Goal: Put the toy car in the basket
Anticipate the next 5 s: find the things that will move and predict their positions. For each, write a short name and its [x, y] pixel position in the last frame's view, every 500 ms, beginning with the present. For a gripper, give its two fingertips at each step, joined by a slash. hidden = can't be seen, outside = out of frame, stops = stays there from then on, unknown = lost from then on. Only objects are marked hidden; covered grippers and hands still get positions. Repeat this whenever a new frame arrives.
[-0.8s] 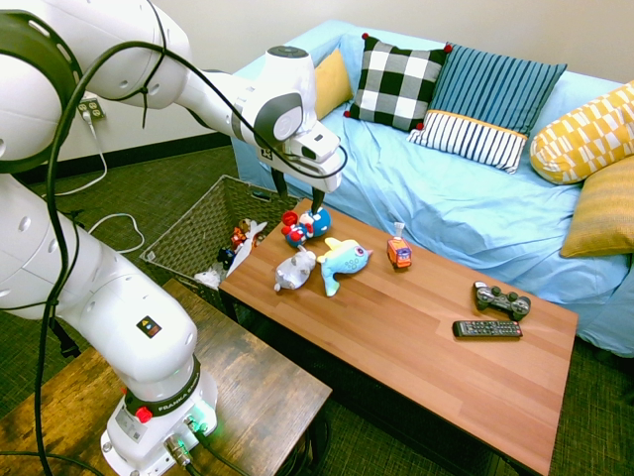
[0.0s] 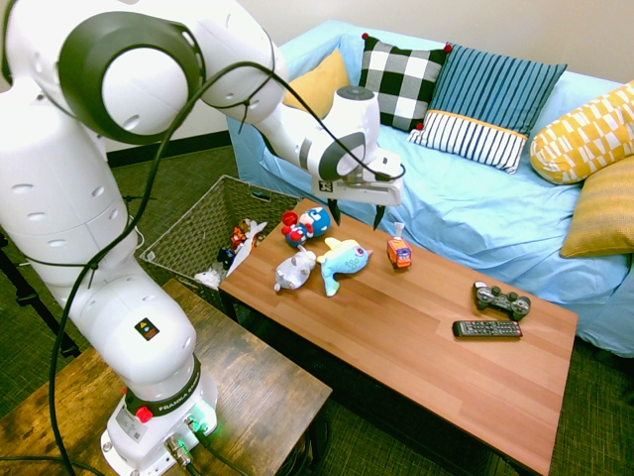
orange toy car: [399, 251] [399, 251] [399, 251] [399, 251] [399, 253] [397, 251] [388, 239] [288, 180] [235, 184] hidden hidden
gripper: [376, 226]/[344, 223] [400, 243]/[371, 250] [412, 241]/[386, 249] [414, 241]/[389, 250] [410, 247]/[389, 254] [407, 251]/[393, 256] [396, 233]/[382, 239] [284, 161]/[272, 169] [241, 180]/[230, 190] [215, 183]/[205, 194] [217, 180]/[206, 191]

